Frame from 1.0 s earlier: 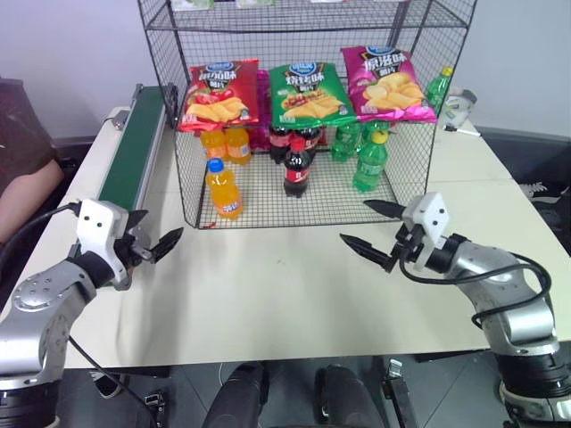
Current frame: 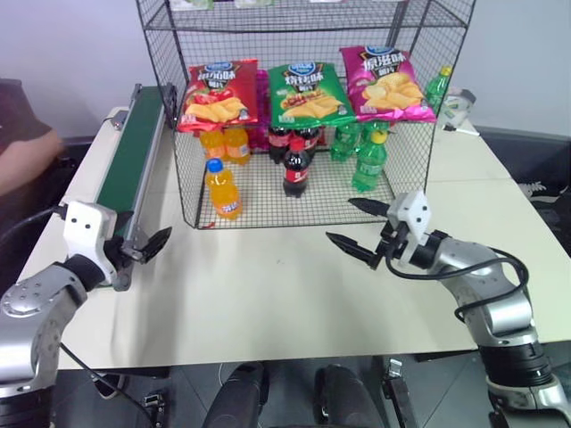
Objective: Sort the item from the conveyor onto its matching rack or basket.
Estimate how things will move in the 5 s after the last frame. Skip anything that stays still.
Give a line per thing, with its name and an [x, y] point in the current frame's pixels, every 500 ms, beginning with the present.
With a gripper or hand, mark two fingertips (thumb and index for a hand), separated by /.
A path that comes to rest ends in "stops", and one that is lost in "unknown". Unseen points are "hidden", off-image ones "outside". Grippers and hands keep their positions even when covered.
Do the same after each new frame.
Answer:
orange soda bottle with blue cap: [224, 190] [224, 190] [183, 160] [82, 87] [110, 78] [124, 90] [118, 108] [110, 126] [98, 149] [87, 172] [73, 200]
left gripper: [134, 211]/[172, 226] [128, 214]/[168, 229] [128, 214]/[168, 228] [128, 211]/[167, 225] [130, 209]/[168, 223] [127, 213]/[166, 224] [75, 216]/[120, 219] [51, 217]/[97, 213] [47, 225]/[93, 220] [39, 224]/[88, 216] [37, 224]/[85, 214]
right gripper: [348, 200]/[326, 233] [344, 200]/[323, 233] [345, 199]/[323, 232] [346, 197]/[323, 229] [346, 195]/[323, 228] [345, 193]/[322, 226] [341, 193]/[319, 226] [332, 196]/[310, 229] [329, 196]/[306, 229] stops
human hand: outside [83, 193]/[99, 205] [160, 143]/[186, 144] [48, 60]/[73, 49] [82, 53]/[102, 47] [28, 94]/[46, 90] outside outside outside outside outside

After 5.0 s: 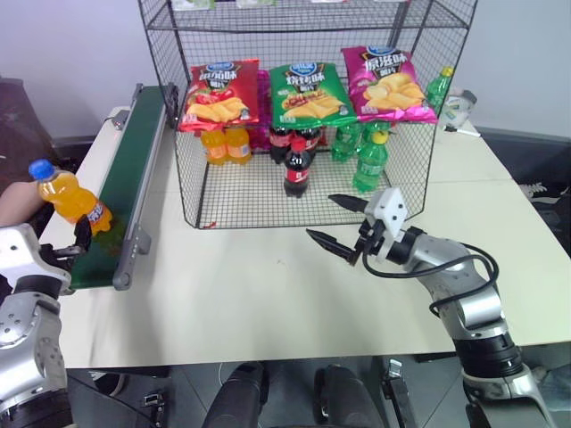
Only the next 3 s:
orange soda bottle with blue cap: [73, 200] [59, 232] [84, 203] [198, 197] [228, 188] stops
left gripper: [37, 224]/[85, 214] [39, 223]/[77, 211] [59, 194]/[100, 185] [182, 185]/[211, 184] [215, 177]/[239, 176] [207, 174]/[235, 175] [191, 170]/[227, 173]

